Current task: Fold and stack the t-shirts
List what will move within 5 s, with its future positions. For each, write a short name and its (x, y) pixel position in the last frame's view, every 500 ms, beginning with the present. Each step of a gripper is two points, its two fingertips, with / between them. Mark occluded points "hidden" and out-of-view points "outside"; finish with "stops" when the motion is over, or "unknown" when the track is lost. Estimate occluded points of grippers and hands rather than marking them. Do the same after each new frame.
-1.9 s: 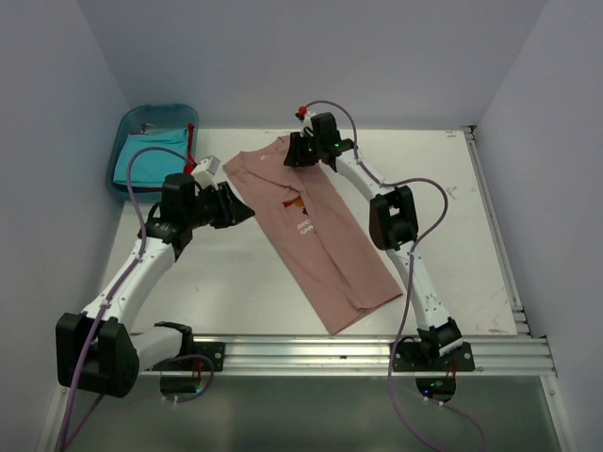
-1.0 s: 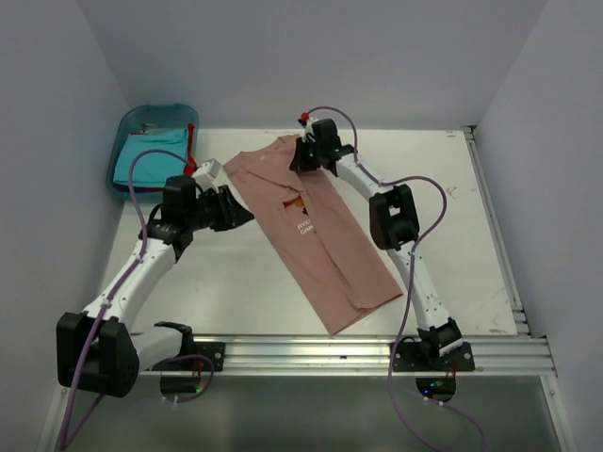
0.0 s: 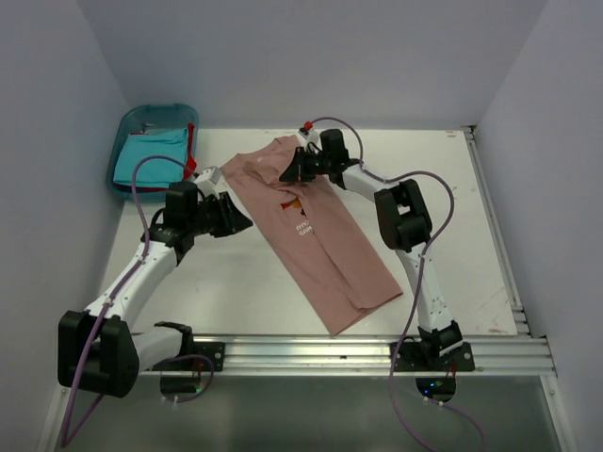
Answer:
pink t-shirt: (312, 232) (312, 232) (312, 232) (312, 232) (312, 232) (312, 232) (307, 224) stops
robot's left gripper: (246, 223)/(252, 222) (246, 225)/(251, 224) (246, 225)/(251, 224) (257, 216)/(257, 216) (264, 190)/(264, 190) (256, 202)/(256, 202) (269, 178)/(269, 178) (273, 174)/(273, 174) (263, 154)/(263, 154) (264, 248)/(264, 248) (269, 289)/(269, 289)
robot's right gripper: (281, 179)/(281, 179) (273, 192)/(273, 192) (258, 220)/(267, 216) (289, 164)/(289, 164) (308, 173)/(308, 173) (307, 182)/(307, 182) (322, 177)/(322, 177) (333, 176)/(333, 176) (330, 168)/(345, 168) (340, 221)/(340, 221) (339, 269)/(339, 269)

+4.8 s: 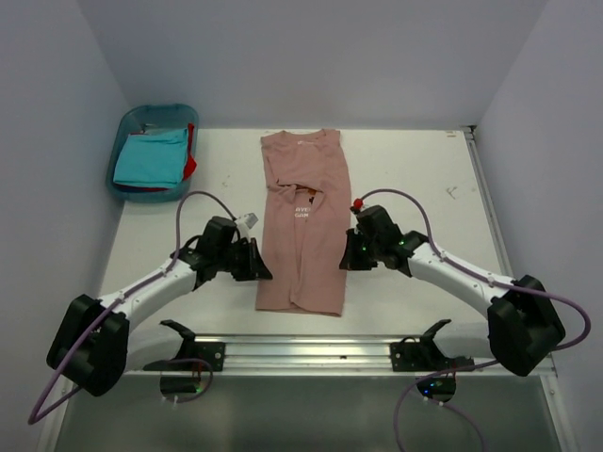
pink t-shirt: (304, 224) (304, 224) (308, 233) (308, 234) (308, 234) (308, 234) (308, 234) (308, 233) (307, 220) (306, 210) (305, 203)
robot's left gripper: (272, 277)/(272, 277) (271, 287)/(271, 287) (285, 308)/(285, 308) (277, 292)/(292, 292) (262, 327)/(277, 323) (271, 332)/(282, 329) (276, 334)/(277, 334) (277, 320)/(277, 320) (277, 285)/(277, 285) (268, 250)/(268, 250) (256, 198)/(285, 197)
robot's right gripper: (340, 266)/(340, 266) (335, 282)/(335, 282) (340, 288)/(340, 288) (341, 282)/(352, 281) (358, 312)/(371, 313) (352, 314)/(364, 315) (357, 324)/(357, 324) (356, 315)/(356, 315) (349, 283)/(349, 283) (342, 237)/(342, 237) (332, 199)/(353, 200)

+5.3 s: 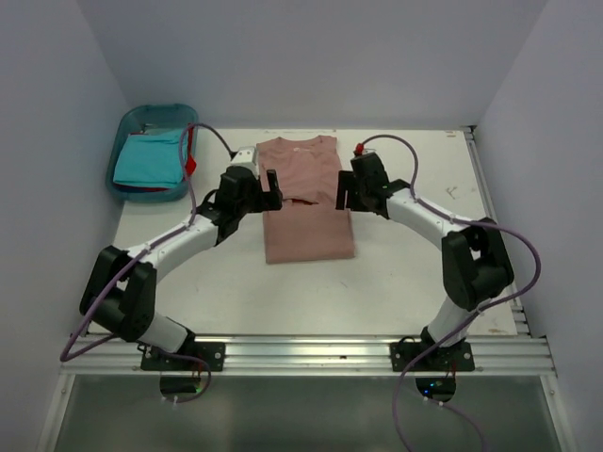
pink t-shirt: (304, 200) (304, 200) (304, 200) (304, 200) (304, 200) (304, 200) (304, 203) (304, 212) (302, 235) (300, 224) (297, 208)
robot's left gripper: (251, 196)/(281, 195) (249, 251)/(276, 250) (254, 256)/(281, 255) (261, 248)/(286, 248) (268, 250)/(283, 250) (267, 253)/(286, 252) (274, 260)/(280, 259) (279, 270)/(279, 270) (269, 288)/(269, 288) (264, 253)/(264, 253) (260, 211)/(260, 211)
robot's right gripper: (339, 204)/(361, 205) (344, 240)/(365, 241) (342, 253)/(361, 255) (339, 249)/(355, 251) (342, 247)/(350, 249) (344, 250)/(352, 251) (347, 252)/(350, 252) (351, 261)/(351, 261) (353, 274)/(353, 274) (345, 236)/(345, 236) (334, 197)/(334, 197)

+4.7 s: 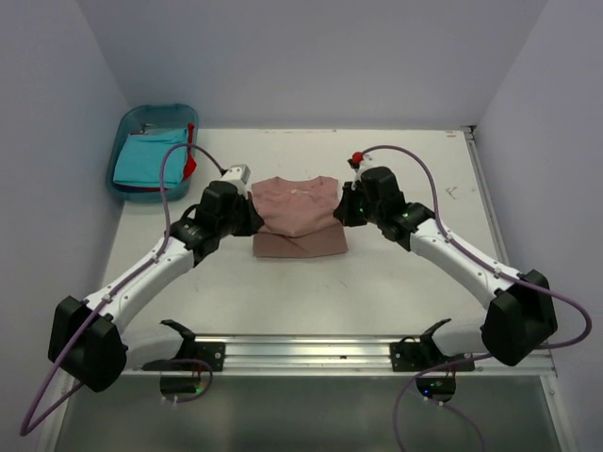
pink t-shirt: (299, 218) (296, 199) (295, 186) (295, 186) (295, 186) (311, 196) (323, 204) stops
robot's left gripper: (262, 221)/(262, 221) (258, 203)/(258, 203) (240, 149)/(260, 141) (248, 152)/(265, 147) (264, 176)/(275, 168) (277, 202)/(288, 196) (279, 218)/(291, 214) (296, 193)/(300, 190) (291, 182)/(291, 182) (279, 184)/(279, 184) (257, 161)/(274, 155)
robot's right gripper: (336, 213)/(336, 213) (332, 191)/(332, 191) (320, 148)/(347, 152) (316, 151)/(316, 151) (302, 172)/(302, 172) (317, 176)/(317, 176) (330, 188)/(330, 188) (329, 188)/(329, 188) (327, 189)/(327, 189) (326, 189)/(326, 189) (320, 190)/(323, 191)

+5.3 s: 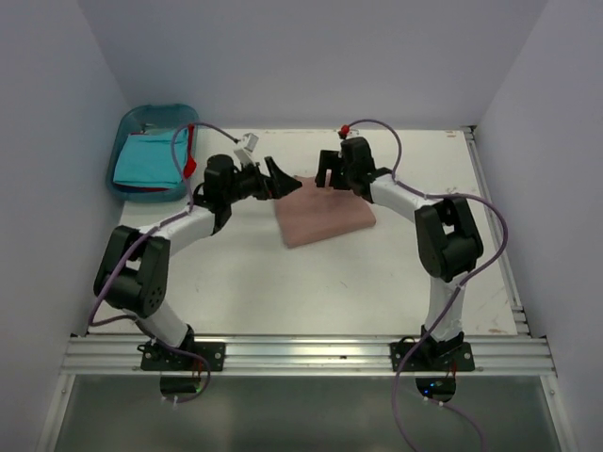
pink t-shirt: (323, 208) (325, 207) (320, 207) (315, 207) (310, 206) (309, 206) (309, 209) (330, 208) (379, 187) (417, 168) (435, 156)
robot's left gripper: (282, 183)/(300, 183) (307, 208)/(324, 207) (298, 215)/(318, 213) (298, 213)/(316, 213) (283, 210)/(303, 209) (285, 210)/(304, 211) (284, 211)/(304, 212) (275, 176)/(299, 179) (268, 211)/(291, 212) (264, 215)/(287, 216) (260, 221)/(285, 222)
robot's right gripper: (317, 180)/(341, 181) (356, 182)/(381, 188) (353, 188)/(373, 196) (352, 194)/(370, 204) (339, 202)/(357, 210) (320, 206)/(335, 211) (326, 211)/(327, 212) (348, 219)/(349, 220) (395, 201)/(395, 202) (431, 190)/(431, 192) (447, 176)/(447, 177)

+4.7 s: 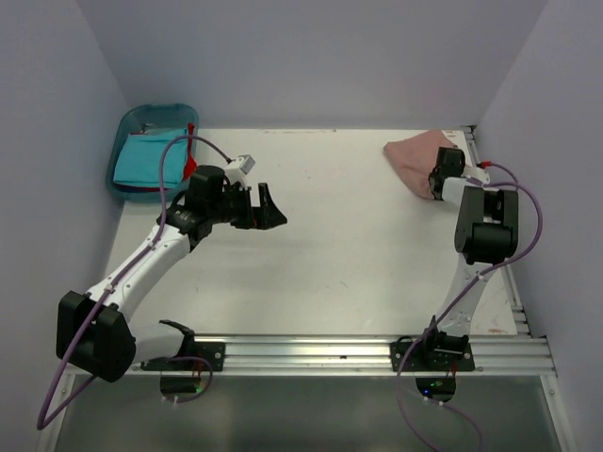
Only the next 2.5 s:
pink t-shirt: (428, 162) (441, 151) stops
robot's right gripper: (438, 183)/(439, 184) (452, 170)/(452, 172) (451, 159)/(451, 161) (431, 140)/(441, 163) (421, 140)/(440, 163) (366, 196)/(391, 202)

